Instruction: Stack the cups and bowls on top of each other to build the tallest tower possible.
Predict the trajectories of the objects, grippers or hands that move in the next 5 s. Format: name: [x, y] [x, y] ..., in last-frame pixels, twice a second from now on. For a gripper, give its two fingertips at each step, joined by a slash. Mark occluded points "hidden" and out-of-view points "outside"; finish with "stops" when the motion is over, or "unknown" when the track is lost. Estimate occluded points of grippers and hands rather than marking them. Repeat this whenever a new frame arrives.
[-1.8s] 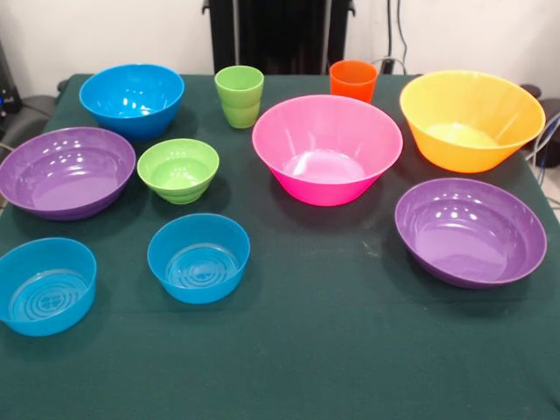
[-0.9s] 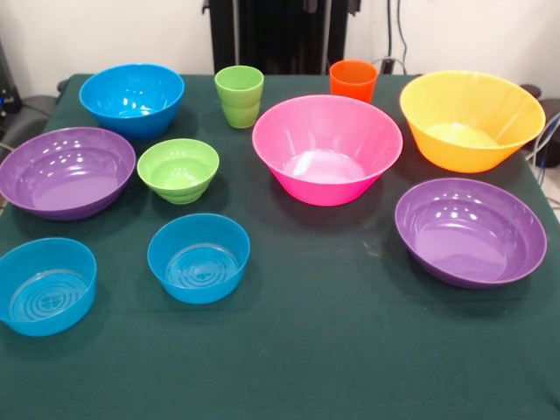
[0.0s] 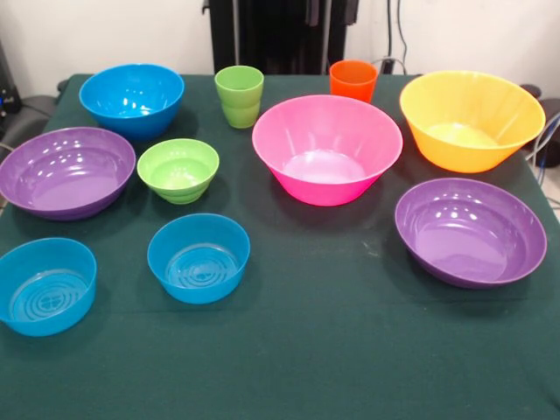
gripper: [349, 22]/[321, 22] [346, 30]/[319, 31] [314, 32]/[289, 33] [282, 29]/[258, 29] [275, 27]/[251, 28] [271, 26]/[248, 28] [270, 28]/[247, 30] [269, 34]/[246, 37] [269, 42]/[247, 44] [264, 49]/[241, 51] [262, 56]/[238, 58]

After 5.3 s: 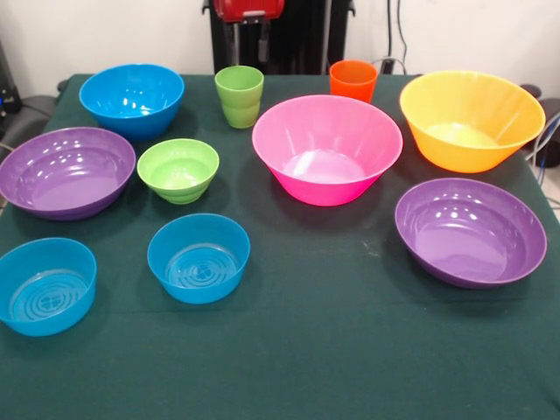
gripper: [263, 60]/[240, 63] [271, 65]/[249, 68] [279, 66]/[257, 69] [283, 67]/[262, 71] [284, 69]/[262, 72] [283, 71]/[262, 75] [274, 73]/[253, 76] [263, 76]/[241, 78] [254, 80]/[252, 80] [257, 81]/[257, 81] [260, 79]/[260, 79]

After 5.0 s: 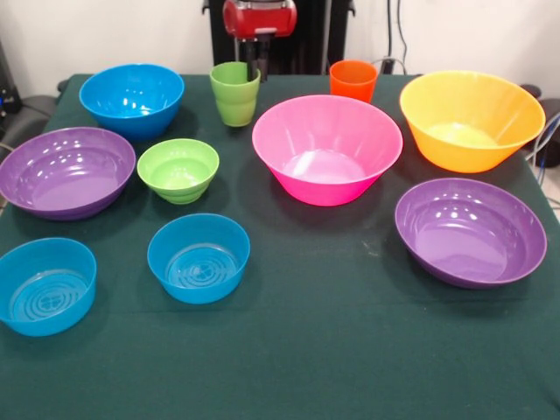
green cup: [235, 93] [212, 60] [233, 32] [287, 32] [340, 60] [366, 127] [361, 199] [337, 207] [321, 239] [307, 276] [298, 304]
gripper: [260, 79]/[260, 79] [241, 49]/[241, 49] [261, 13]/[261, 13] [331, 12]/[331, 12] [384, 37]/[384, 37] [409, 105]/[409, 105] [401, 183]/[401, 183] [374, 192]/[374, 192] [360, 224]/[360, 224] [347, 267]/[347, 267] [336, 293]/[336, 293]

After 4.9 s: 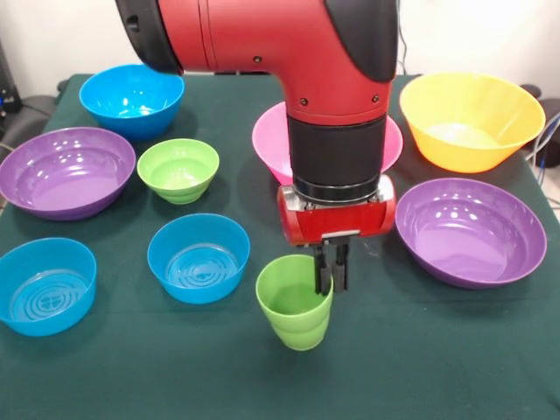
green cup: [295, 301] [310, 316] [315, 320] [303, 315] [287, 312] [277, 313] [274, 313] [267, 314] [273, 311] [276, 308] [277, 307]
gripper: [336, 290]/[336, 290] [349, 305]/[349, 305] [360, 311]/[360, 311] [343, 306]/[343, 306] [321, 302]/[321, 302] [312, 305]/[312, 305] [311, 305]/[311, 305] [324, 305]/[291, 308] [323, 306]/[290, 310] [321, 302]/[288, 305] [320, 288]/[286, 291]

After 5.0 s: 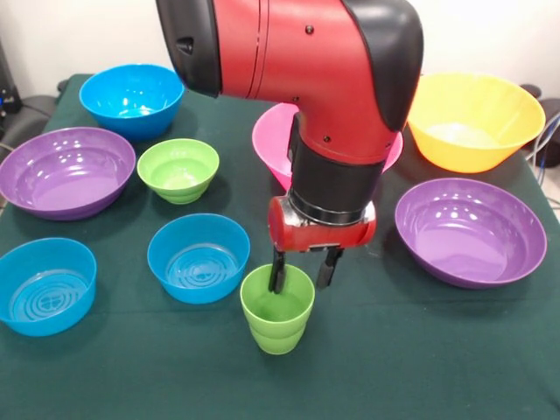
small green bowl: [178, 170] [178, 170] [178, 170] [178, 170] [178, 170] [178, 170] [178, 170] [178, 170] [178, 170] [181, 166] [187, 158]
gripper: [320, 288]/[286, 291] [324, 279]/[288, 281] [327, 274]/[287, 276] [304, 216]/[261, 217] [289, 141]/[249, 140] [283, 106]/[246, 105] [246, 108]/[213, 106] [217, 127]/[187, 126] [221, 148]/[193, 148] [232, 155]/[205, 156] [229, 158]/[204, 159]

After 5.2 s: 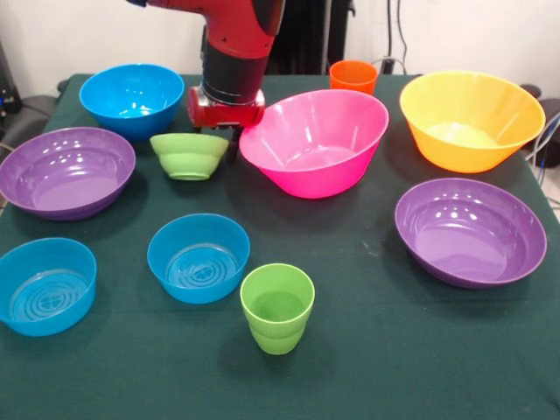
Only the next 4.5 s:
small green bowl: [189, 155] [178, 152] [172, 154] [181, 148] [202, 121] [219, 100] [237, 85] [248, 87] [241, 92] [203, 124]
large pink bowl: [315, 143] [320, 147] [327, 151] stops
gripper: [229, 159]/[203, 160] [211, 156]/[206, 156] [208, 154]/[205, 154] [212, 140]/[212, 140] [232, 106]/[232, 106] [247, 85]/[247, 85] [268, 66]/[268, 66] [282, 68]/[282, 68] [278, 73]/[278, 73] [237, 105]/[237, 105]

